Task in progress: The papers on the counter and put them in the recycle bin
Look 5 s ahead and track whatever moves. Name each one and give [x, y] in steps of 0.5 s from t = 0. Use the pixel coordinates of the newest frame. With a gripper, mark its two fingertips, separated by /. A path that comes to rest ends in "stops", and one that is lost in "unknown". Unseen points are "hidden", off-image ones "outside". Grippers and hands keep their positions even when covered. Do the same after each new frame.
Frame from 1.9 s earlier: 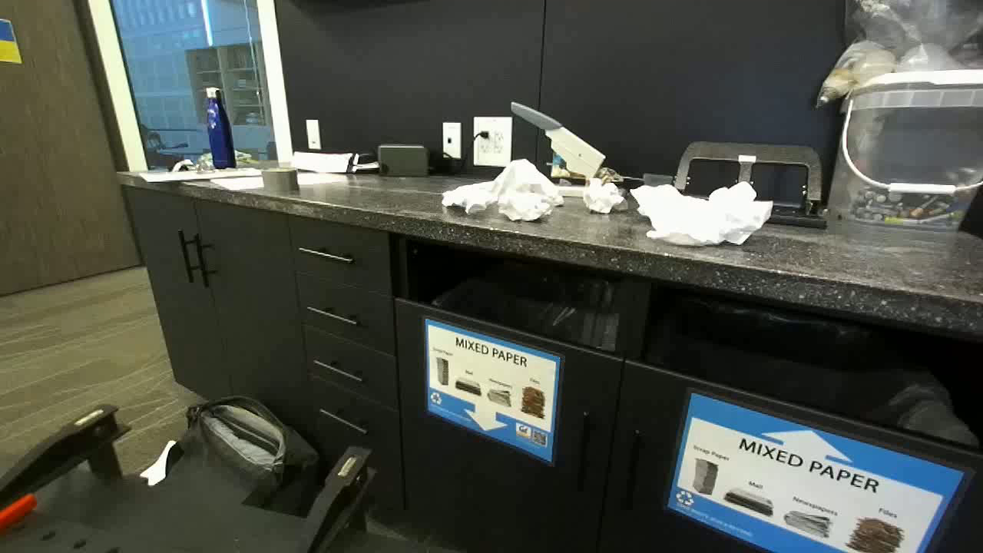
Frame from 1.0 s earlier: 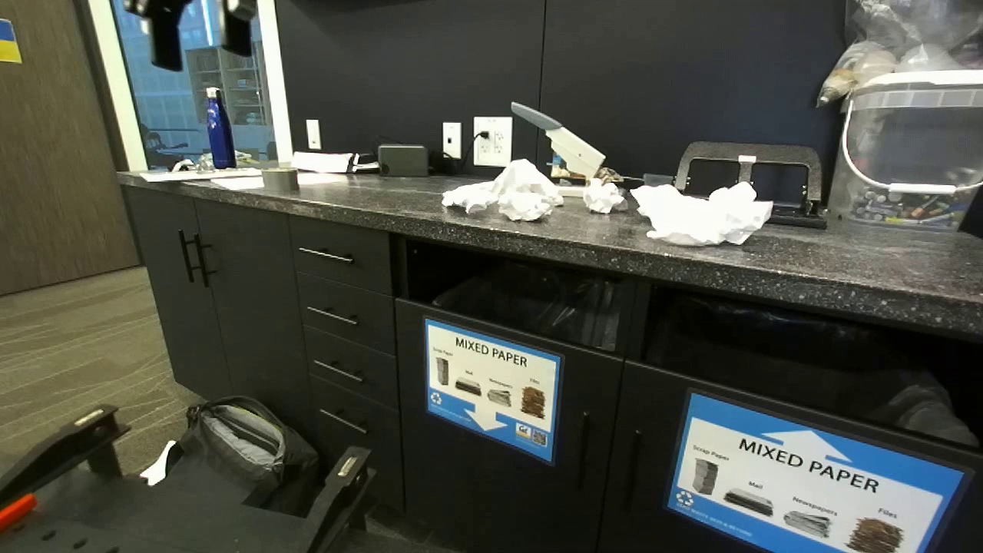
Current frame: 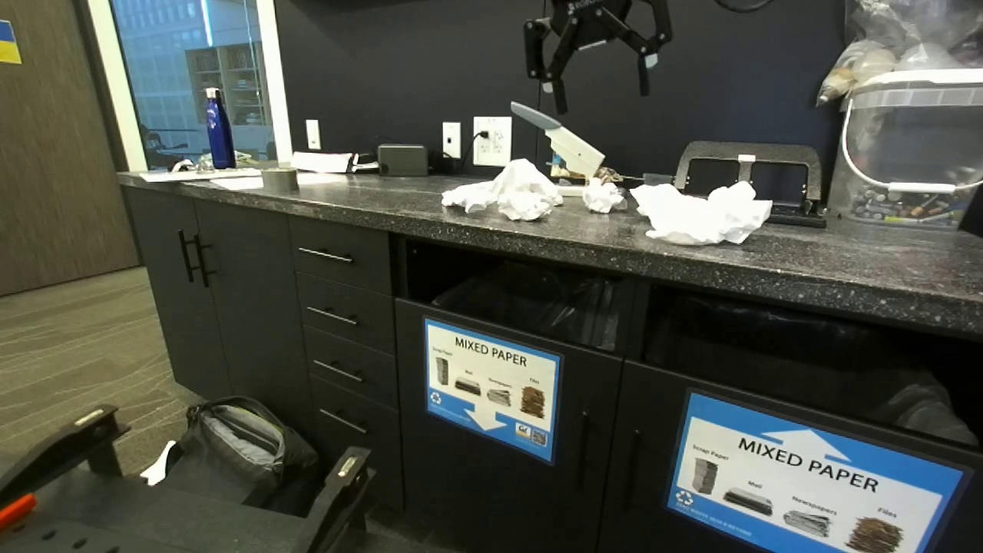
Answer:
crumpled white paper: [702, 220] [702, 220] [701, 220] [696, 222] [691, 224] [685, 227] [594, 260] [493, 302] [431, 358] [443, 374] [472, 331]
long crumpled white paper: [699, 207] [699, 207] [698, 209] [693, 209] [687, 210] [681, 210] [663, 213] [651, 215] stops
gripper: [642, 93]/[566, 112] [691, 164]/[620, 167] [715, 210]/[647, 210] [718, 234]/[659, 233] [707, 238]/[685, 239] [673, 250]/[657, 250] [558, 288]/[544, 287] [465, 309]/[452, 308] [396, 365]/[386, 364] [418, 393]/[409, 390] [455, 340]/[448, 337]

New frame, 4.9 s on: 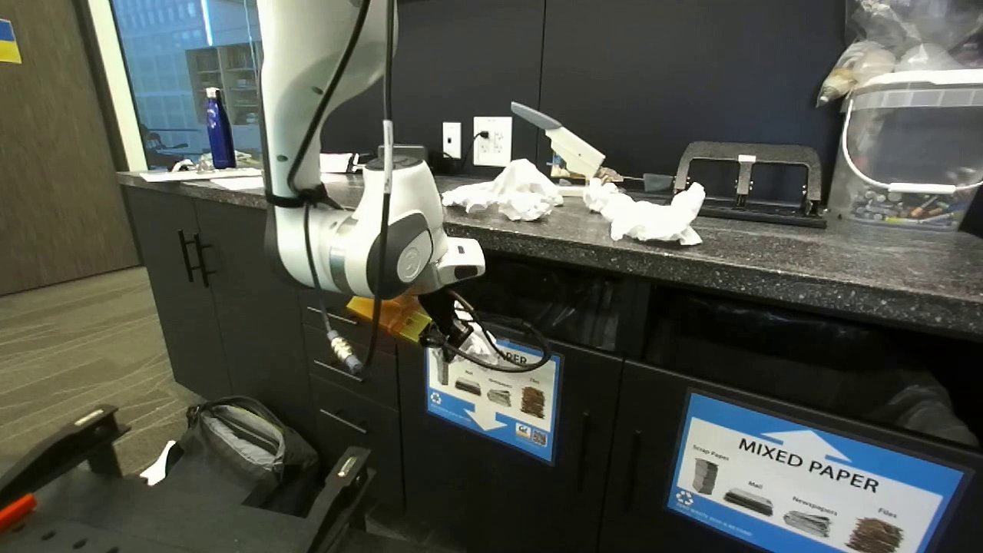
crumpled white paper: [468, 338] [481, 312] [488, 300] [495, 290] hidden hidden hidden hidden hidden hidden hidden
gripper: [447, 357]/[440, 354] [462, 319]/[456, 315] [476, 284]/[469, 281] [478, 291]/[472, 288] [497, 308]/[475, 298] [500, 303]/[463, 294] [442, 304]/[399, 299] [477, 223]/[434, 217] [577, 127]/[540, 124] [594, 147]/[574, 139] [602, 180]/[602, 166]

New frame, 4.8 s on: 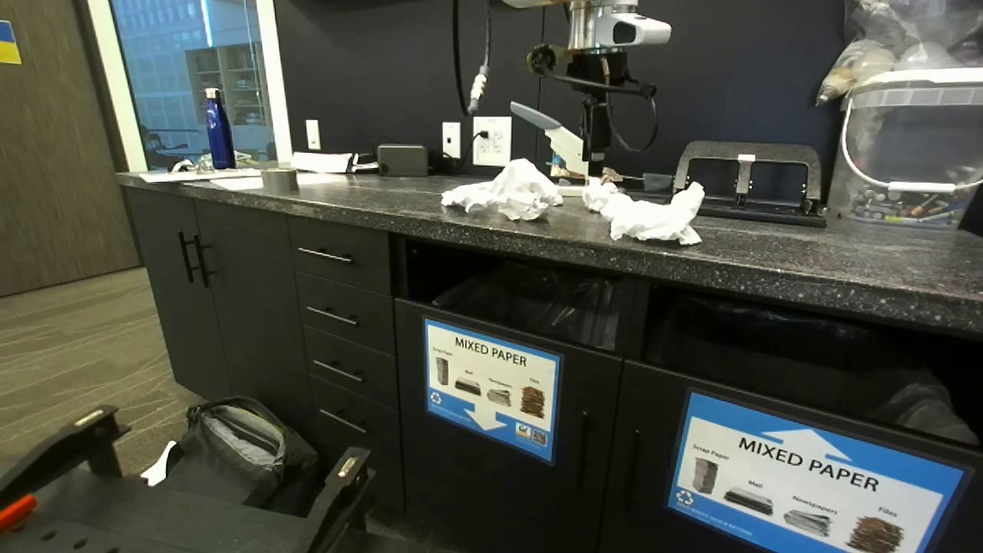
long crumpled white paper: [651, 215] [651, 215] [651, 215] [652, 215] [660, 212] [640, 215] [599, 223] [557, 231] [505, 298] [422, 377] [445, 344]
gripper: [597, 175]/[590, 162] [598, 183]/[605, 169] [596, 185]/[610, 174] [609, 205]/[626, 195] [615, 234]/[626, 226] [626, 231]/[628, 229] [583, 233]/[582, 230] [516, 252]/[512, 251] [465, 318]/[454, 315] [391, 412]/[377, 408] [440, 379]/[425, 379]

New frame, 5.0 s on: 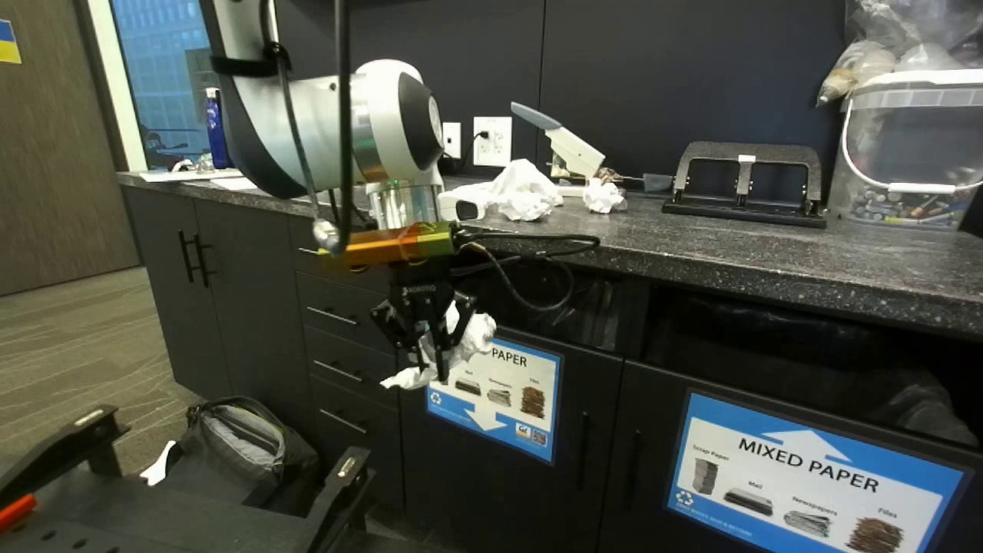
long crumpled white paper: [445, 344] [469, 329] [494, 315] [516, 301] hidden hidden hidden hidden hidden hidden hidden
gripper: [440, 379]/[425, 379] [494, 329]/[482, 330] [519, 327]/[509, 327] [524, 323]/[514, 323] [526, 320]/[517, 320] [522, 313]/[512, 312] [526, 309]/[493, 307] [514, 306]/[471, 302] [468, 298]/[420, 291] [486, 178]/[440, 173] [534, 121]/[493, 119]

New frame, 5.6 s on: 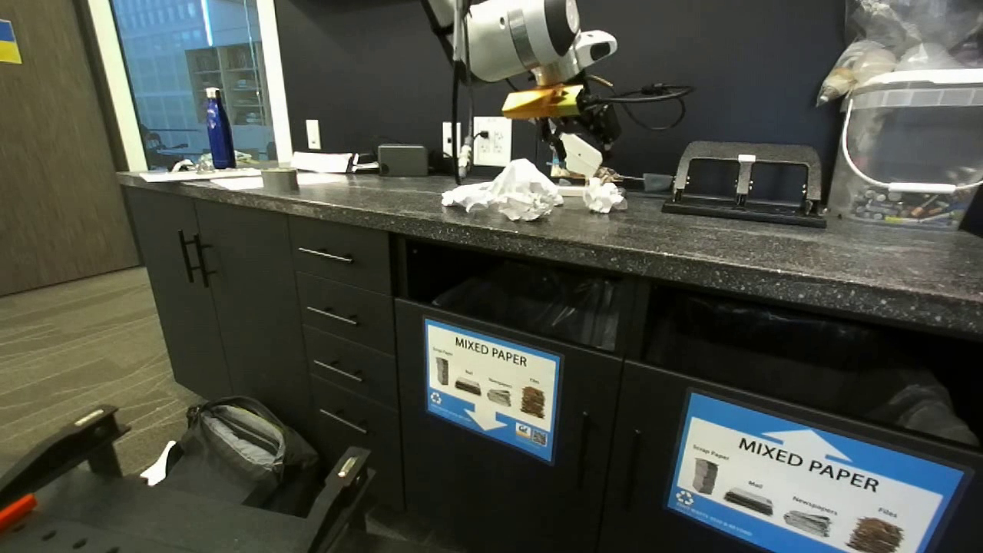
small white paper ball: [604, 195] [604, 195] [604, 194] [601, 195] [602, 195] [605, 201] [583, 205] [559, 215] [528, 243] [444, 309] [393, 375]
gripper: [607, 159]/[566, 159] [626, 182]/[583, 180] [628, 202]/[586, 197] [614, 210]/[594, 208] [607, 210]/[600, 211] [612, 219]/[604, 220] [584, 225]/[576, 226] [559, 234]/[550, 234] [528, 259]/[518, 258] [446, 332]/[434, 329] [388, 411]/[377, 408]

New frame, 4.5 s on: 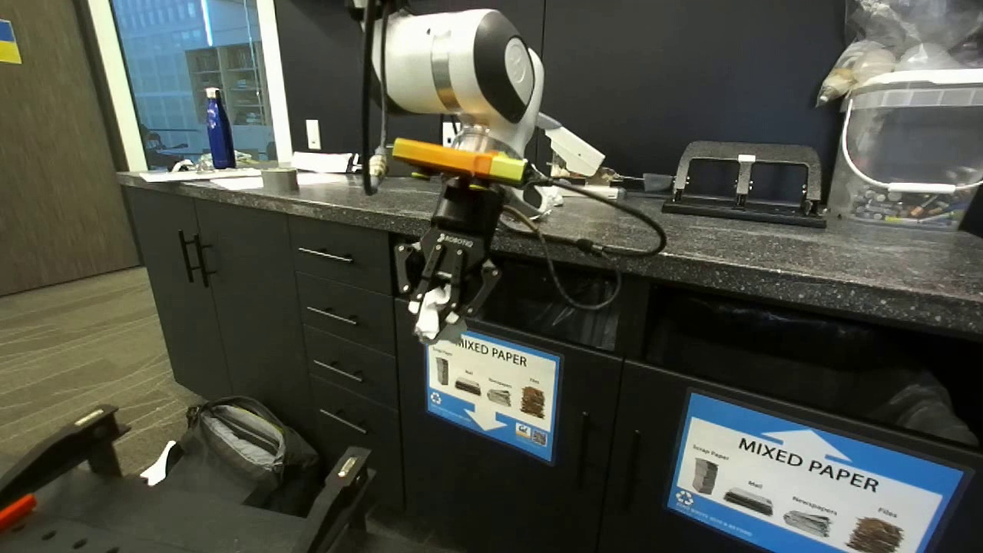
small white paper ball: [438, 313] [390, 380] [408, 345] [430, 304] [453, 283] [476, 280] [499, 278] hidden hidden hidden hidden
gripper: [437, 339]/[426, 336] [389, 412]/[377, 409] [393, 393]/[385, 390] [411, 344]/[404, 341] [451, 301]/[445, 298] [485, 296]/[480, 293] [507, 290]/[501, 286] [518, 298]/[494, 283] [516, 307]/[484, 290] [493, 315]/[457, 299] [469, 295]/[419, 285]

